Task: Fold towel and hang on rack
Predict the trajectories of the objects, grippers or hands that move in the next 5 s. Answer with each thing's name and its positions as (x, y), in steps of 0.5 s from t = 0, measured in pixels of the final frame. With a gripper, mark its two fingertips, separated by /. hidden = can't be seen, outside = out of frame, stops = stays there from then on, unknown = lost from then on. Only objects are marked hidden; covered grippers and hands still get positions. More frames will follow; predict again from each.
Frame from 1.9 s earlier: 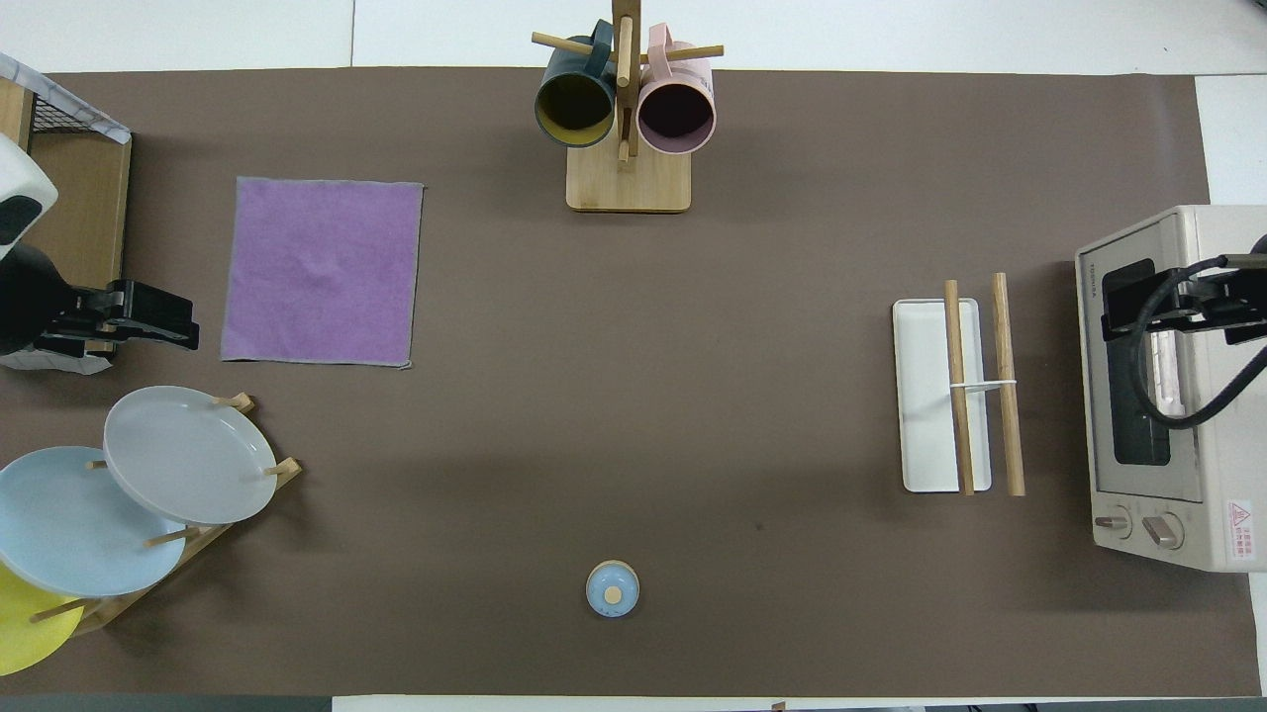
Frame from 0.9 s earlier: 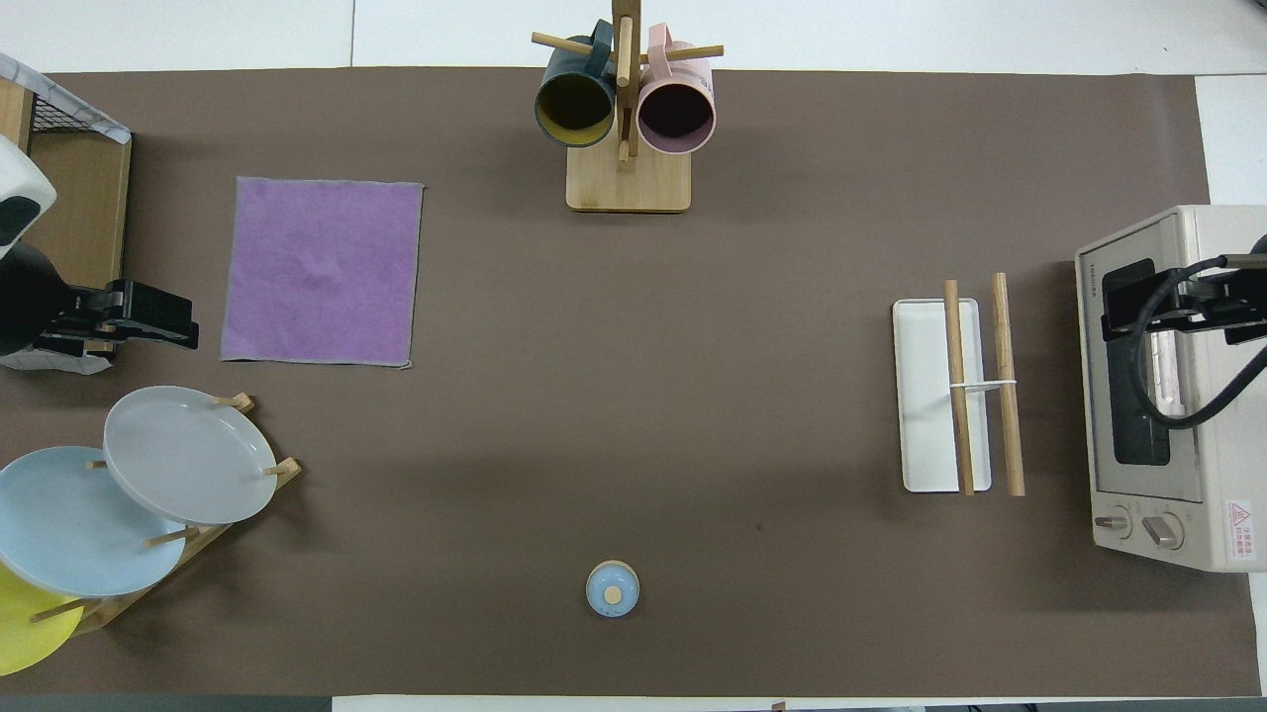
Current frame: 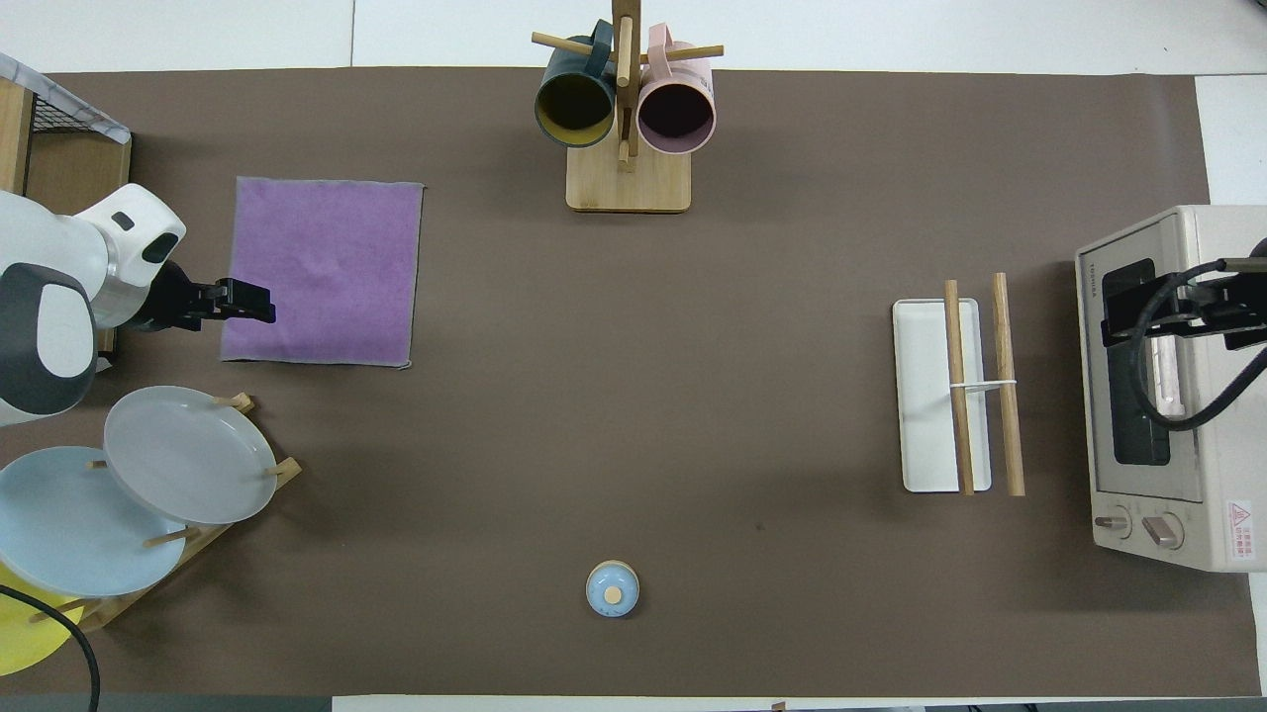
purple and grey towel: (323, 271) (323, 271) (323, 271) (323, 271) (323, 271) (323, 271) (323, 271) (324, 271) (349, 269) (380, 284) (394, 296)
robot's left gripper: (265, 311)/(196, 318) (250, 320)/(185, 324) (248, 326)/(189, 331) (250, 331)/(206, 335) (245, 333)/(211, 336) (239, 334)/(217, 336) (234, 334)/(232, 334) (237, 325)/(236, 325) (302, 311)/(301, 311) (417, 373)/(416, 373) (426, 370)/(390, 359)
robot's right gripper: (1226, 335)/(1111, 333) (1219, 341)/(1105, 339) (1217, 347)/(1104, 345) (1209, 349)/(1105, 348) (1154, 355)/(1125, 356) (1141, 377)/(1140, 377) (1136, 380)/(1121, 381) stops

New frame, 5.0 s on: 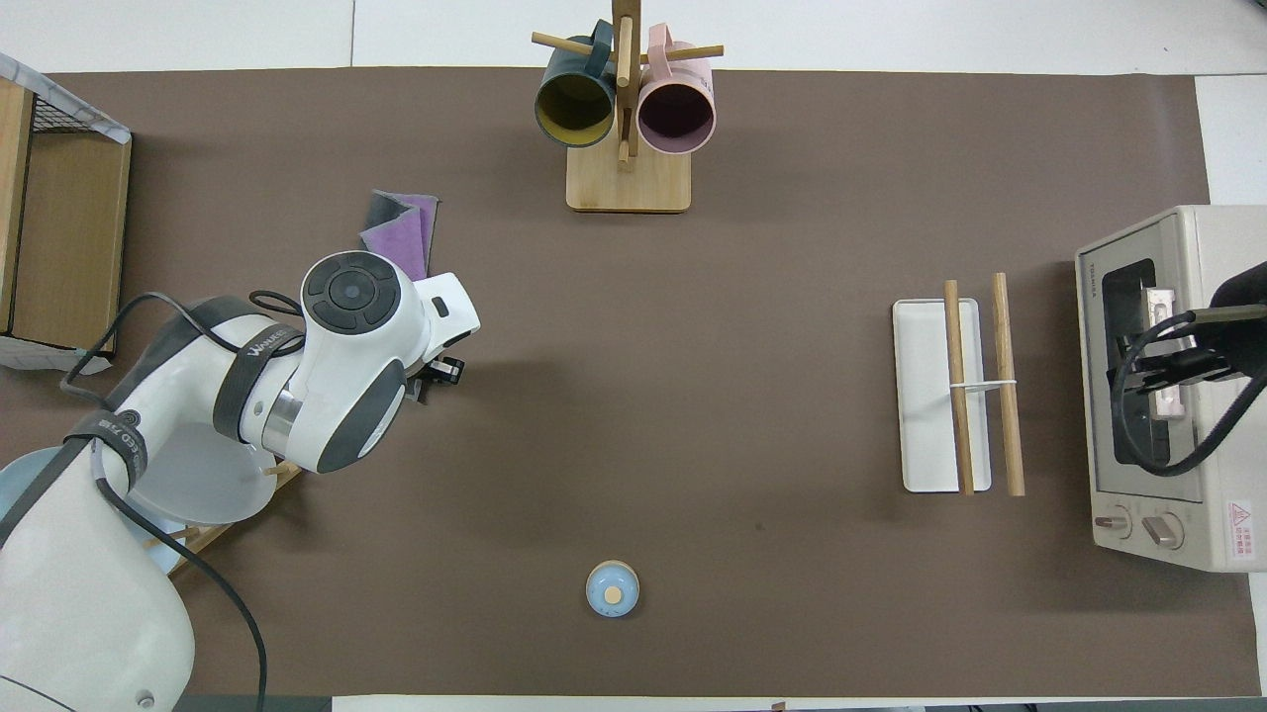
purple and grey towel: (394, 297) (390, 298) (390, 299) (390, 299) (396, 297) (370, 298) (366, 339) (391, 359) (431, 356) (482, 356) (559, 370)
robot's left gripper: (427, 369)/(388, 358) (390, 327)/(321, 313) (378, 339)/(321, 326) (365, 337)/(344, 332) (365, 333)/(363, 332) (347, 315)/(345, 316) (326, 338)/(323, 340) (353, 347)/(351, 350) (439, 339)/(439, 342) (497, 328)/(498, 330) (577, 348)/(579, 351)
robot's right gripper: (1136, 380)/(1115, 381) (1137, 380)/(1114, 381) (1137, 381)/(1113, 382) (1137, 382)/(1113, 383) (1137, 382)/(1113, 383) (1126, 382)/(1100, 384) (1096, 382)/(1062, 385) (1023, 387)/(985, 391) (935, 371)/(889, 375) (781, 354)/(707, 392) (720, 330)/(652, 396)

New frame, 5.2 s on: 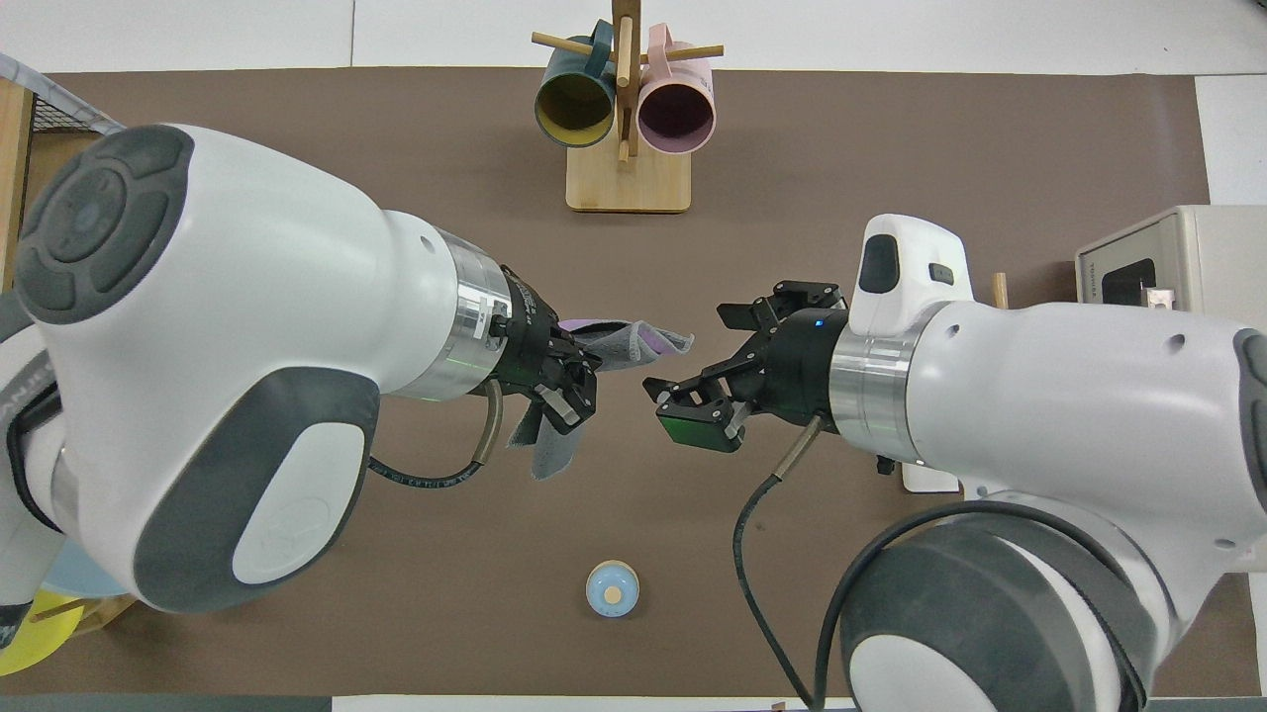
purple and grey towel: (588, 376) (584, 378) (579, 380) (572, 382) (566, 386) (626, 386) (786, 361) (905, 337) (997, 323) (974, 321) (931, 336)
robot's left gripper: (582, 356)/(583, 358) (580, 357)/(581, 360) (579, 358)/(580, 361) (578, 359)/(580, 361) (578, 360)/(580, 362) (560, 340)/(590, 385) (501, 305)/(538, 398) (408, 261)/(394, 361) (339, 245)/(289, 328) (269, 267)/(186, 308) (209, 296)/(102, 311)
robot's right gripper: (721, 317)/(655, 386) (677, 318)/(616, 392) (647, 316)/(598, 388) (600, 358)/(586, 380) (596, 372)/(595, 374) (632, 393)/(631, 396) (837, 350)/(836, 352) (983, 311)/(981, 314) (1093, 325)/(1092, 328) (1068, 326)/(1067, 328) (918, 329)/(917, 332)

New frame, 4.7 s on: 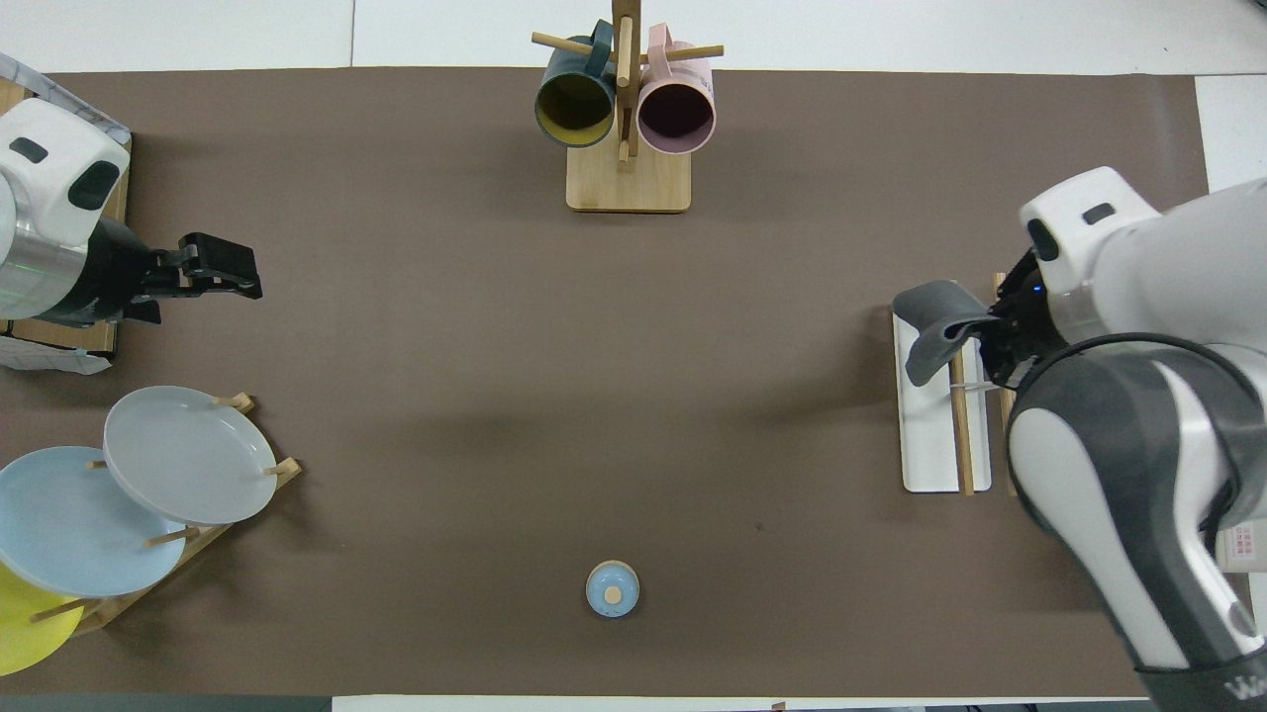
purple and grey towel: (944, 326) (922, 343) (960, 334) (965, 334) stops
robot's left gripper: (252, 281)/(159, 308) (201, 307)/(92, 316) (217, 322)/(110, 328) (236, 320)/(130, 325) stops
robot's right gripper: (981, 326)/(980, 328) (963, 326)/(962, 329) (1033, 328)/(1033, 331) (1049, 335)/(1049, 338) (1047, 321)/(1050, 371) (1069, 303)/(1072, 388) (1138, 287)/(1108, 377) (1206, 293)/(1115, 346) (1155, 337)/(1050, 350) (1175, 340)/(1069, 343) (1182, 340)/(1073, 337)

